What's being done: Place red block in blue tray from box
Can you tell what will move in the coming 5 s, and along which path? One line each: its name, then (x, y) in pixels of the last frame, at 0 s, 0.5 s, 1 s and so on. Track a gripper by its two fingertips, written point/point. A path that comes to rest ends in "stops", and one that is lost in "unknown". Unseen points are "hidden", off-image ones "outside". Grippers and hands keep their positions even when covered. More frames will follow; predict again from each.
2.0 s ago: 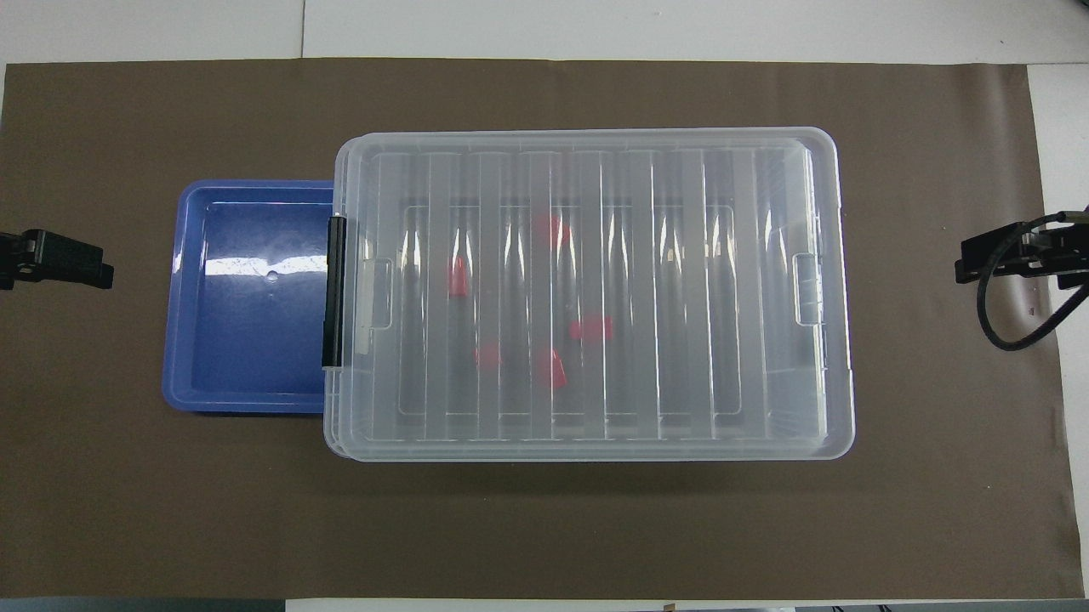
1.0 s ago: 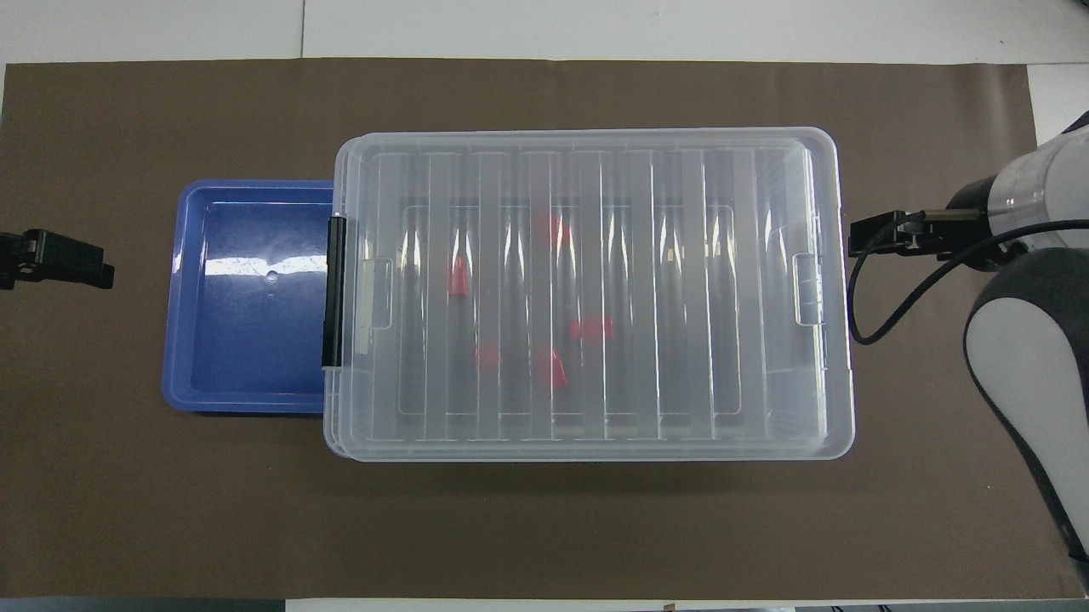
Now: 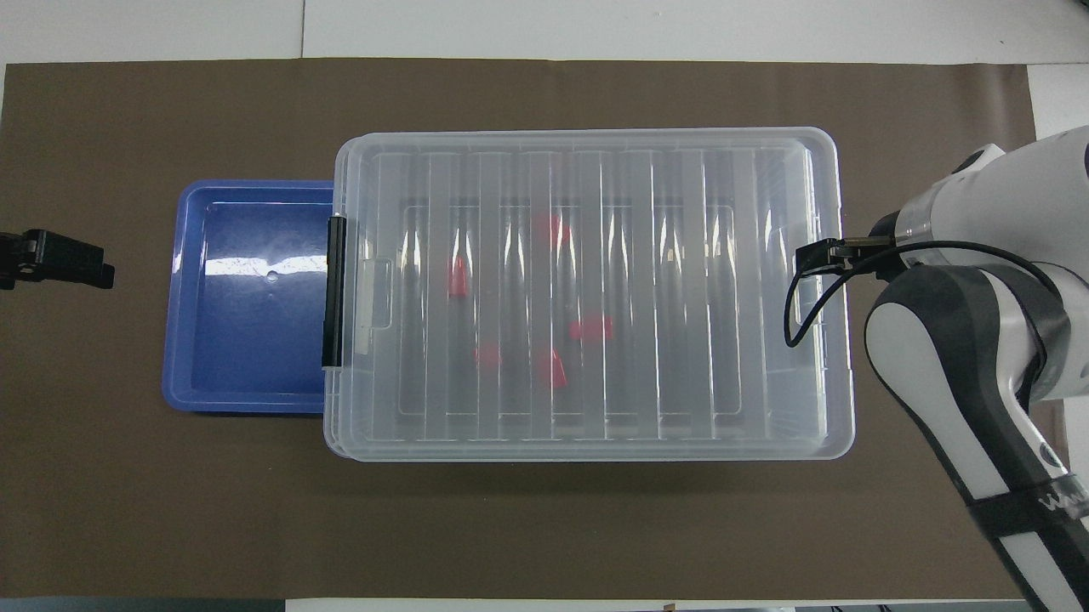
clear plastic lid: (589, 294) (602, 294) (636, 294) (701, 296) (743, 297) (764, 297) stops
robot's left gripper: (96, 274)/(3, 276) (96, 274)/(3, 276) (96, 274)/(3, 276) (96, 274)/(3, 276) (96, 274)/(3, 276) (96, 274)/(3, 276) (171, 268)/(80, 261) (380, 268)/(299, 265) (452, 260)/(384, 260) (484, 276)/(423, 275) (478, 288)/(435, 288)
robot's right gripper: (877, 268)/(806, 266) (898, 272)/(828, 272) (934, 269)/(864, 273) (1006, 270)/(935, 280) (1053, 272)/(981, 286) (1072, 274)/(1000, 289) (1073, 274)/(1001, 289) (1082, 251)/(1003, 270) outside/(1015, 267) outside/(1043, 268) outside/(1035, 273)

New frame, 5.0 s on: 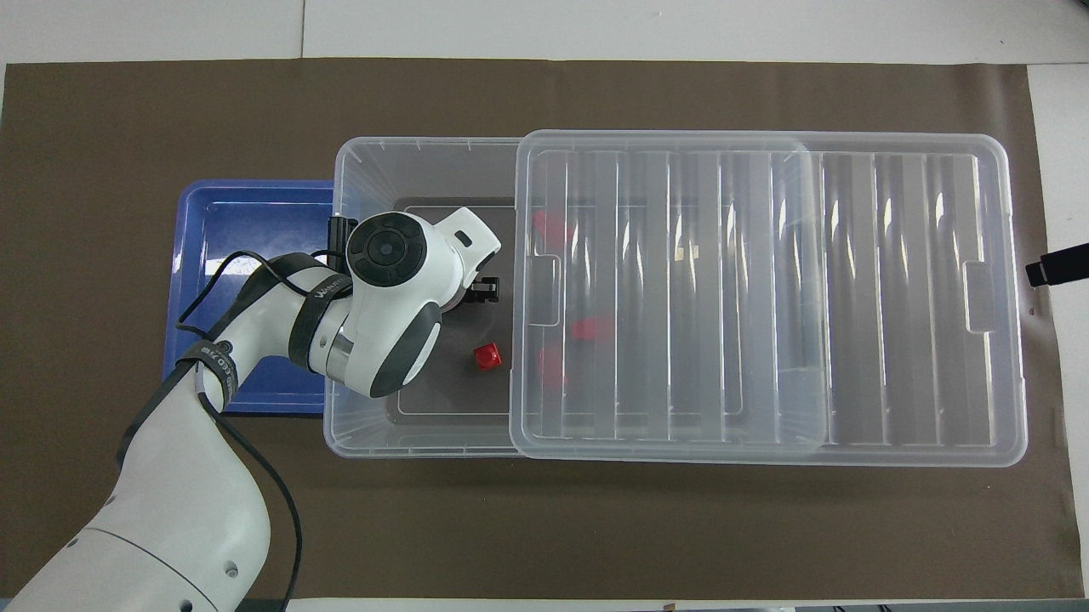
clear plastic lid: (766, 297) (766, 297) (766, 297) (766, 297) (766, 297) (766, 297) (741, 296) (688, 293) (631, 292) (596, 293) (584, 294)
red block: hidden hidden hidden (354, 269) (256, 261) (248, 259) (259, 264) (265, 275) stops
robot's left gripper: (481, 289)/(433, 288) (465, 278)/(443, 279) (446, 281)/(422, 283) (393, 289)/(366, 291) (262, 286)/(234, 286) (261, 278)/(236, 278) (270, 279)/(249, 280) (281, 276)/(241, 276) (244, 242)/(174, 242) (180, 248)/(97, 249) (110, 258)/(18, 263)
robot's right gripper: outside/(1037, 273) outside/(1021, 271) outside/(1021, 271) outside/(1039, 269) (1068, 278)/(1067, 278) (1031, 283)/(1031, 284) (993, 277)/(993, 277) (932, 271)/(932, 271) (878, 270)/(877, 270) (845, 273)/(845, 273) (846, 277)/(846, 277)

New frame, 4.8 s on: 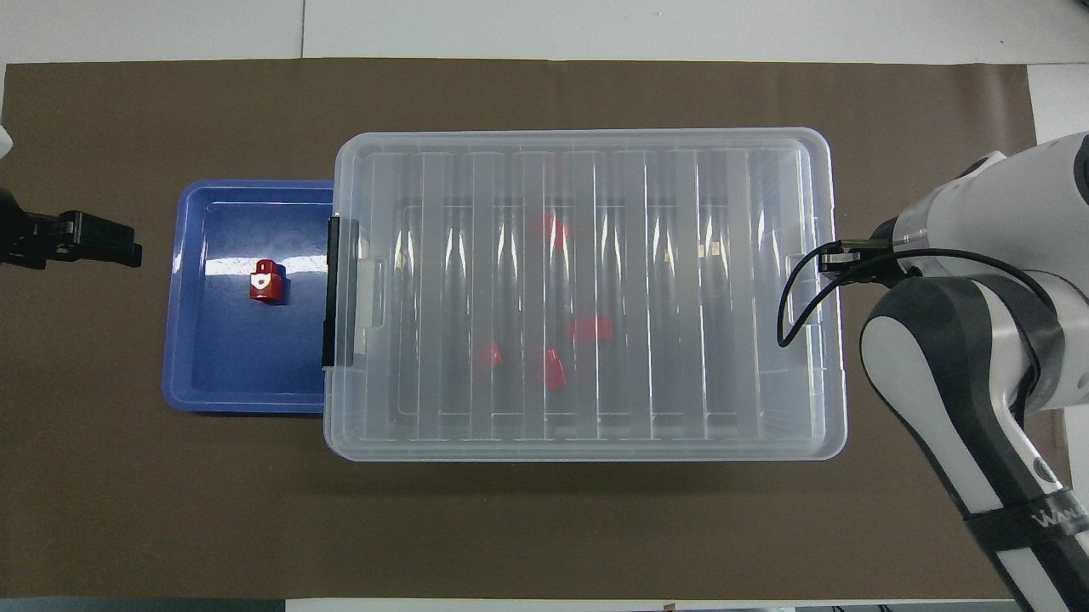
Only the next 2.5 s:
robot's left gripper: (124, 252)/(33, 256) (105, 270)/(14, 274) (102, 277)/(9, 279) stops
robot's right gripper: (840, 273)/(839, 273) (921, 275)/(920, 275) (1015, 289)/(1005, 288) (1049, 283)/(971, 277) (1060, 280)/(968, 272) (1072, 277)/(978, 269)

